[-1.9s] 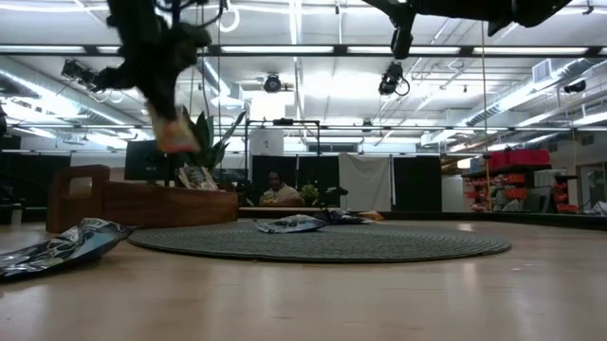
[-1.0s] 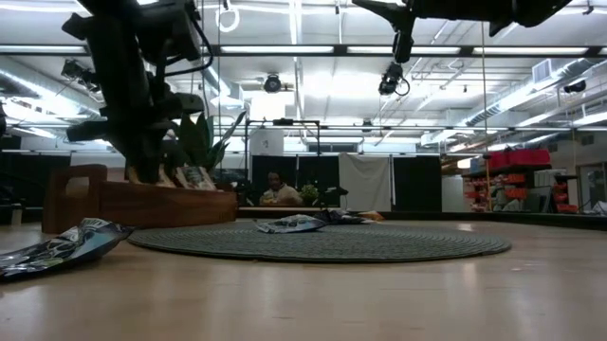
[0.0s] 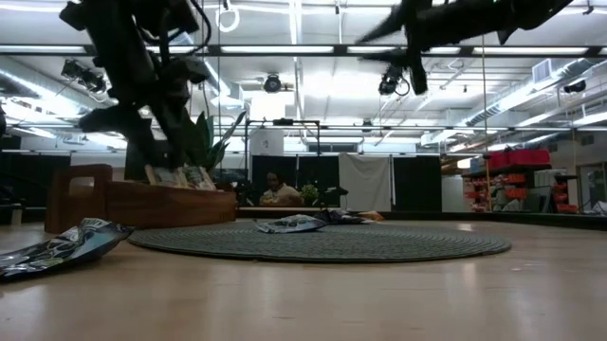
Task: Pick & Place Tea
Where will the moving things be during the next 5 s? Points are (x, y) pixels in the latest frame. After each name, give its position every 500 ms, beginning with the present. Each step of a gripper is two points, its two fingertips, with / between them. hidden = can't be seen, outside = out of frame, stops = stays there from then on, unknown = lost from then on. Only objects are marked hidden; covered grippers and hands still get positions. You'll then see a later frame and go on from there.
orange tea packet: (368, 216) (368, 216) (368, 216) (368, 216) (367, 215) (366, 215) (344, 170) (317, 114) (290, 58) (289, 57) (289, 48)
robot's left gripper: (162, 162)/(181, 152) (173, 121)/(193, 103) (198, 103)/(216, 82) (207, 94)/(224, 71) (207, 94)/(224, 71) (207, 94)/(224, 71) (225, 74)/(239, 50) (248, 49)/(256, 23) (272, 60)/(279, 31) (275, 56)/(279, 41) (275, 46)/(275, 46)
robot's right gripper: (354, 42)/(357, 56) (364, 106)/(372, 113) (362, 173)/(383, 183) (364, 196)/(382, 204) (364, 212)/(382, 219) (372, 214)/(373, 214) (343, 148)/(343, 148) (300, 67)/(300, 68) (297, 62)/(297, 62) (296, 60)/(296, 60) (295, 50)/(301, 62)

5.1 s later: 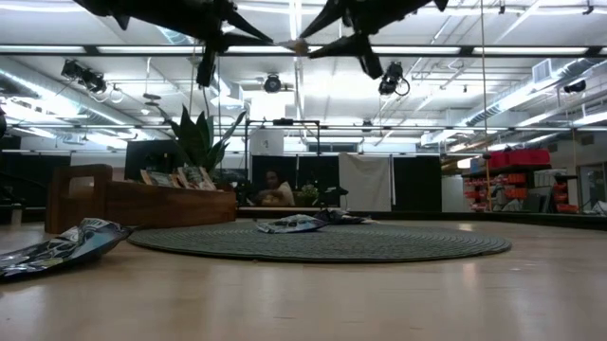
orange tea packet: (289, 45) (234, 70) (183, 101) (165, 156) (168, 166) (170, 175) stops
robot's left gripper: (271, 42)/(271, 41) (211, 60)/(211, 60) (186, 94)/(186, 94) (171, 144)/(171, 144) (169, 164)/(169, 164) (180, 167)/(181, 167) (156, 159)/(172, 162) (173, 125)/(191, 123) (220, 90)/(237, 79) stops
robot's right gripper: (300, 40)/(308, 58) (342, 36)/(355, 59) (343, 46)/(356, 66) (343, 43)/(356, 64) (343, 44)/(356, 64) (343, 44)/(356, 64) (344, 45)/(357, 65) (354, 105)/(370, 116) (353, 176)/(371, 182) (354, 208)/(372, 210) (360, 217)/(375, 220)

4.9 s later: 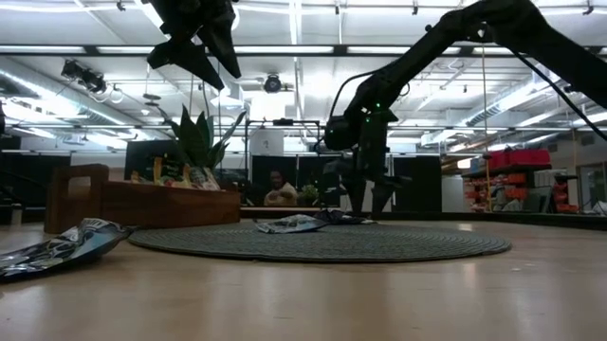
robot's left gripper: (223, 88)/(238, 77) (224, 88)/(239, 76) (224, 88)/(239, 76) (230, 84)/(245, 72) (236, 80)/(252, 66) (236, 80)/(252, 66) (236, 80)/(252, 66) (239, 79)/(254, 65) (278, 38)/(290, 16) outside outside
robot's right gripper: (357, 216)/(374, 219) (372, 222)/(376, 223) (374, 208)/(374, 208) (354, 193)/(363, 195) (358, 208)/(377, 211) (369, 225)/(387, 224) (375, 227)/(376, 227) (356, 166)/(356, 166) (315, 33)/(315, 33) outside outside

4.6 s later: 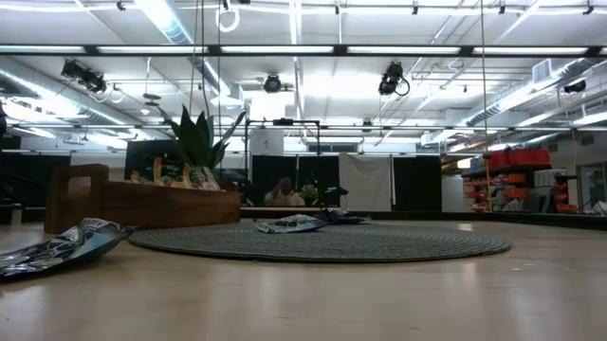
orange tea packet: hidden hidden hidden hidden hidden hidden hidden (197, 117) (177, 157) (172, 166) (175, 170)
robot's left gripper: outside outside outside outside outside outside (245, 25)/(245, 25) (207, 106)/(207, 106) (172, 154)/(172, 154) (178, 155)/(178, 155) (179, 157)/(179, 157)
robot's right gripper: outside outside outside outside outside outside outside (320, 34)/(320, 35) (311, 40)/(312, 40) stops

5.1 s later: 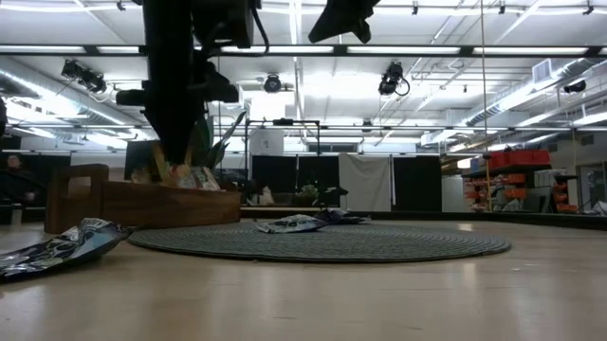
dark patterned foil pouch: (59, 250) (59, 250) (59, 250) (59, 250) (59, 250) (59, 250) (59, 250) (59, 250) (63, 250) (84, 225) (175, 110)
robot's left gripper: (178, 162)/(179, 162) (182, 172)/(182, 172) (176, 172)/(184, 174) (177, 137)/(194, 135) (200, 78)/(193, 59) (191, 72)/(152, 53) (188, 89)/(141, 66) (150, 163)/(78, 146) (143, 238)/(71, 237) (125, 236)/(117, 236) (207, 97)/(207, 97)
robot's right gripper: (311, 39)/(311, 39) (310, 38)/(310, 38) (310, 37)/(310, 37) (314, 34)/(315, 35) (335, 27)/(335, 28) (381, 33)/(382, 34) (418, 71)/(418, 72) (422, 66)/(423, 67) (417, 61)/(417, 62) (413, 59)/(414, 60) (401, 57)/(401, 58)

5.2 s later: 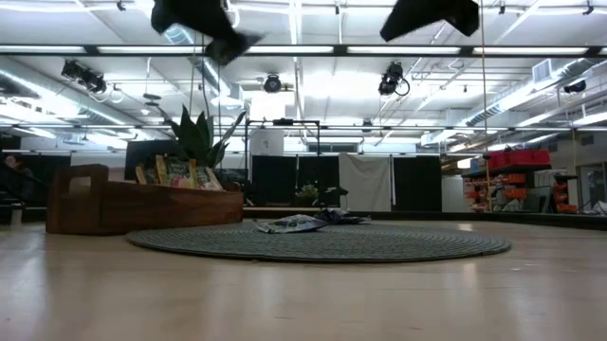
dark patterned foil pouch: (230, 45) hidden hidden hidden hidden hidden hidden hidden hidden (326, 6) (329, 17)
robot's left gripper: (236, 45)/(237, 45) outside outside outside outside outside outside outside outside outside (340, 10)/outside
robot's right gripper: (384, 42)/(384, 43) outside outside outside outside outside outside outside outside (348, 13)/(348, 13) (349, 28)/(349, 28)

